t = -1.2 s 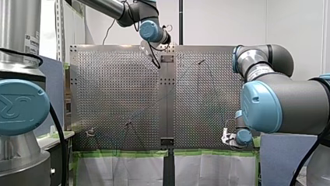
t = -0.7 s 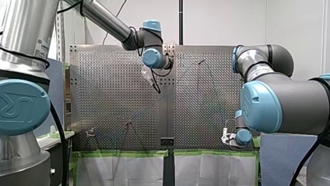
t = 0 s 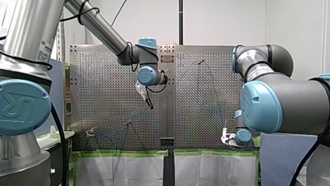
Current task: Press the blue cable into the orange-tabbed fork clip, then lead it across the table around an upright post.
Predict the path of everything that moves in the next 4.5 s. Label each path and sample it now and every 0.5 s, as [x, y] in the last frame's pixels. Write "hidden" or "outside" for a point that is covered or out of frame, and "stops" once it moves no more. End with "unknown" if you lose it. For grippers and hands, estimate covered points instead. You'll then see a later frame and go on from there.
robot's left gripper: [163, 78] [156, 87] [149, 97] [144, 105] stops

